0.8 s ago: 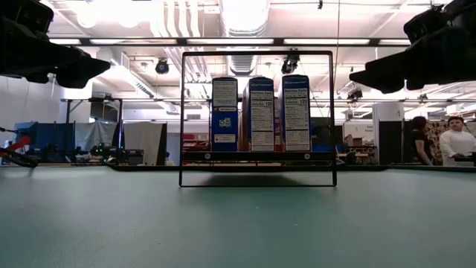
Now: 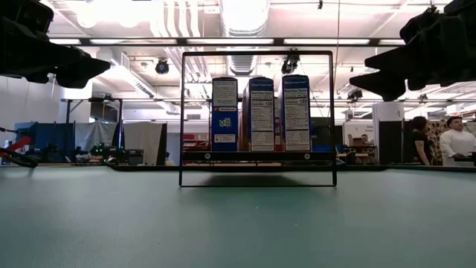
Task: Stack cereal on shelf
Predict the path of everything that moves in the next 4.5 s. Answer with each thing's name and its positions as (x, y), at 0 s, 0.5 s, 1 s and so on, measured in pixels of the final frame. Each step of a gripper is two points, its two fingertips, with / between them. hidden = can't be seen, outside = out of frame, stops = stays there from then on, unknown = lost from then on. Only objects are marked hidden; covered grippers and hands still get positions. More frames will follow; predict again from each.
left gripper: (109, 64)/(110, 66) (102, 63)/(116, 76) (109, 68)/(118, 81) (115, 71)/(118, 83) stops

